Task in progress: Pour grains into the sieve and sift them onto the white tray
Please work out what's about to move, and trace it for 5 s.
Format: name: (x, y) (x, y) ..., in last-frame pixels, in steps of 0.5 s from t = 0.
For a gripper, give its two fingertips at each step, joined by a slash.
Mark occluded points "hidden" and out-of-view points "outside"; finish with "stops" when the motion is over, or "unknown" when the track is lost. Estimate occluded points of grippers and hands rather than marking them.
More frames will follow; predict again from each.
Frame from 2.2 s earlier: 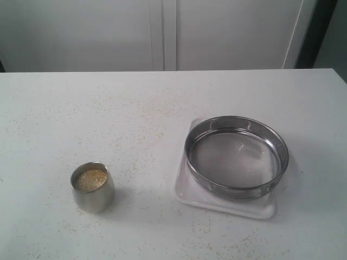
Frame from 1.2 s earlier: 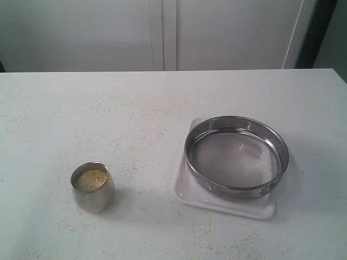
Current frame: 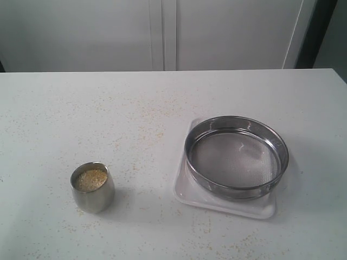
robot's left gripper: outside outside (13, 181)/(15, 181) (54, 201)/(55, 202) (57, 202)/(59, 204) (51, 196)/(75, 222) (66, 178)/(86, 204) (80, 175)/(103, 206) (102, 170)/(123, 202) (102, 169)/(122, 199) (101, 168)/(121, 199)

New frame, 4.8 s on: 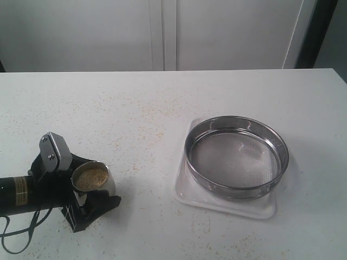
small steel cup: (94, 186) (93, 186) (94, 184) (94, 182) (94, 181) (93, 178) (95, 167) (112, 136) (147, 95) (178, 79) (201, 95)
robot's left gripper: (101, 167)/(122, 198) (99, 171)/(120, 201) (100, 173)/(118, 199) (100, 173)/(118, 199) (98, 171)/(117, 195) (98, 170)/(117, 194) (97, 164)/(118, 182) (113, 135)/(137, 153) (144, 79)/(173, 99) (172, 72)/(199, 96) (194, 78)/(217, 108)

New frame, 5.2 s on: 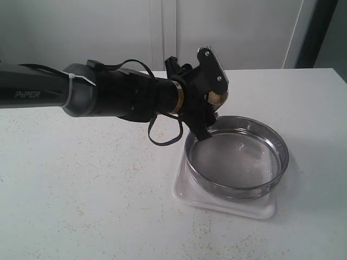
small steel cup: (209, 100) (208, 102) (207, 105) (206, 108) (206, 109) (208, 109) (206, 113) (206, 111) (209, 109) (212, 116) (217, 110)
robot's left gripper: (201, 83)/(221, 115) (202, 80)/(216, 116) (210, 81)/(218, 120) (210, 91)/(213, 129) (209, 90)/(208, 128) (217, 91)/(210, 129) (209, 92)/(200, 128) (211, 95)/(196, 128) (221, 90)/(204, 122) (224, 96)/(202, 126) (240, 88)/(216, 118)

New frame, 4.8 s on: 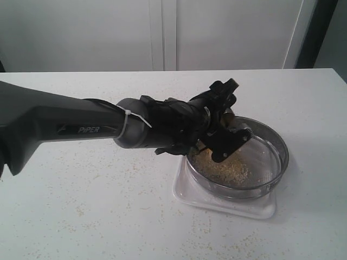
small steel cup: (215, 113) (220, 106) (214, 107) (211, 105) (209, 103) (207, 102) (204, 104) (202, 106) (198, 105) (192, 99) (179, 92)
robot's left gripper: (231, 92)/(208, 121) (235, 87)/(210, 115) (227, 87)/(201, 113) (230, 87)/(199, 111) (231, 86)/(199, 109) (230, 85)/(196, 107) (230, 85)/(196, 108) (224, 85)/(200, 116) (194, 86)/(194, 125) (182, 84)/(197, 119) (165, 81)/(187, 109)

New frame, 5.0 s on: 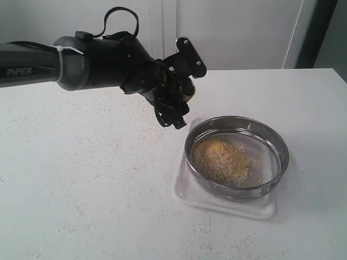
small steel cup: (179, 92) (159, 91) (130, 104) (121, 94) (113, 93) (107, 105) (100, 117) (90, 129) (79, 136) stops
robot's left gripper: (165, 81)/(187, 109) (146, 87)/(170, 107) (118, 101)/(144, 118) (112, 90)/(140, 105) (105, 83)/(136, 94) (94, 84)/(124, 90) (95, 116)/(123, 119) (89, 128)/(117, 131) (72, 136)/(102, 142) (72, 136)/(102, 145) (68, 137)/(103, 147)

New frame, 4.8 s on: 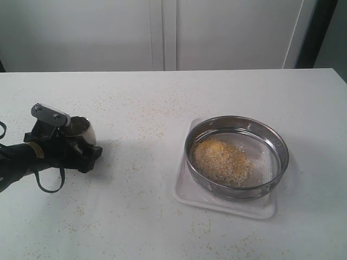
robot's left gripper: (69, 137)/(104, 147) (65, 128)/(101, 138) (58, 105)/(96, 113) (62, 98)/(71, 99) (44, 111)/(46, 111) (9, 171)/(11, 171) (53, 178)/(55, 178) outside outside stops

